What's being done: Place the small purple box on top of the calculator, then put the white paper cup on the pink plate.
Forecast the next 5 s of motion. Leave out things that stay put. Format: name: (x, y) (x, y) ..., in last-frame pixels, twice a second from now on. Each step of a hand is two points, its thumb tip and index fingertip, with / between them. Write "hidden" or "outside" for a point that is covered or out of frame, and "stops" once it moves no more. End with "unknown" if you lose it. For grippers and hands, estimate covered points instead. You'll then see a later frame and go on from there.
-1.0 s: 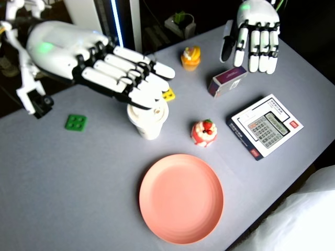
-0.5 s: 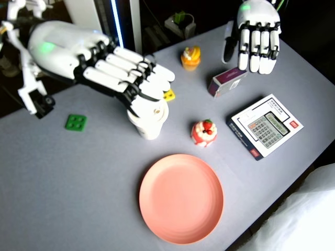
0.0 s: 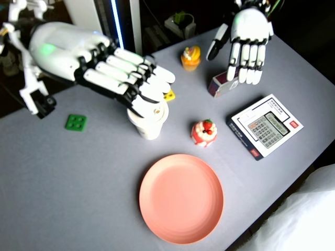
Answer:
small purple box: (228, 82) (230, 79) (232, 75) (254, 87) (263, 108) (264, 115) stops
white paper cup: (148, 116) (148, 116) (148, 116) (148, 116) (148, 116) (148, 116) (148, 116) (148, 116) (148, 116) (147, 119) (161, 124)
left robot hand: (142, 91)/(174, 80) (142, 92)/(174, 81) (142, 92)/(174, 82) (142, 93)/(174, 84) (142, 93)/(174, 86) (142, 94)/(173, 87) (142, 92)/(174, 81) (149, 94)/(180, 95) (157, 104)/(184, 117) (155, 105)/(177, 117) (169, 111)/(197, 131)
right robot hand: (209, 60)/(230, 80) (218, 64)/(232, 81) (227, 68)/(233, 83) (249, 80)/(262, 94) (257, 101)/(274, 116) (252, 105)/(281, 132) (251, 91)/(285, 113) (249, 83)/(289, 100) stops

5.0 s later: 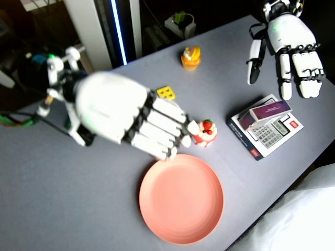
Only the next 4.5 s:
white paper cup: (161, 124) (183, 154) (183, 166) (183, 177) (180, 187) (175, 184) stops
left robot hand: (169, 111)/(197, 131) (190, 143)/(222, 176) (188, 150)/(220, 190) (185, 158)/(217, 203) (185, 163)/(222, 216) (185, 154)/(223, 209) (179, 129)/(224, 179) (155, 89)/(195, 100) (123, 52)/(145, 14) (110, 25)/(136, 0)
right robot hand: (251, 84)/(286, 99) (247, 84)/(285, 101) (245, 86)/(281, 102) (243, 87)/(277, 103) (243, 87)/(277, 104) (242, 87)/(277, 104) (242, 86)/(275, 101) (242, 75)/(282, 83) (246, 59)/(296, 50) outside

